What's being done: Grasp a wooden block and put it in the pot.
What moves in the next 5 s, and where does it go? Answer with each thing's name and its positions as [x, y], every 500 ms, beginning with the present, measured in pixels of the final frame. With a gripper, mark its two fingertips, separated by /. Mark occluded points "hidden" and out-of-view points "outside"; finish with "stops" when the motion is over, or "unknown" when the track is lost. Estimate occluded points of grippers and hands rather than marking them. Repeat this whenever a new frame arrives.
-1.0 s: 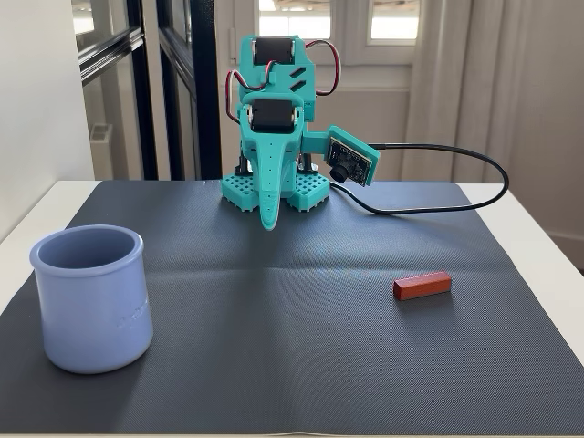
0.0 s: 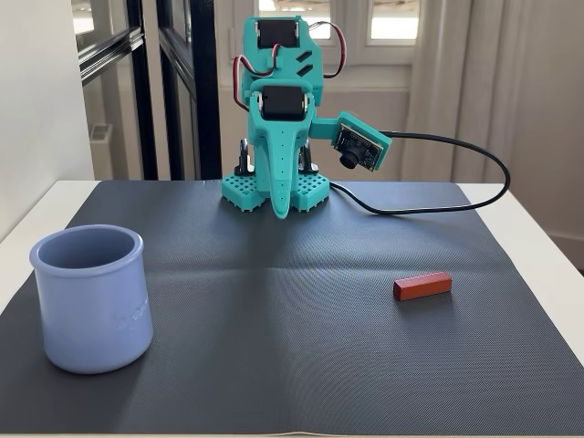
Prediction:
red wooden block: [422, 286] [422, 286] [422, 286] [422, 286] [422, 286] [422, 285] [420, 281] [417, 278] [396, 252] [344, 192] [236, 158]
gripper: [280, 216]/[280, 216] [361, 212]/[361, 212] [397, 215]/[397, 215] [420, 241]/[422, 243] [427, 258]/[437, 277] [430, 283]/[437, 306] [420, 281]/[425, 305] [419, 282]/[420, 291] [426, 272]/[427, 277] [393, 199]/[391, 199] [234, 169]/[225, 166]

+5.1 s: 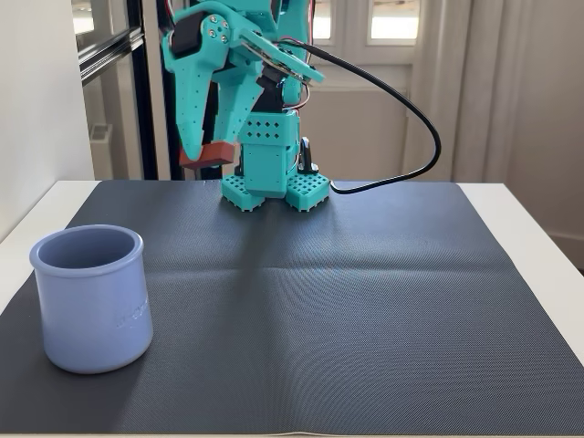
red wooden block: [207, 155] [165, 188] [126, 188] [95, 208] [82, 211] hidden hidden hidden hidden hidden hidden
gripper: [211, 166]/[201, 163] [168, 199]/[158, 196] [129, 200]/[118, 196] [99, 221]/[87, 217] [85, 223]/[72, 219] [85, 224]/[68, 219] [136, 172]/[135, 172] [230, 141]/[229, 140] [271, 186]/[271, 185] [278, 229]/[278, 228] [277, 228]/[277, 228]

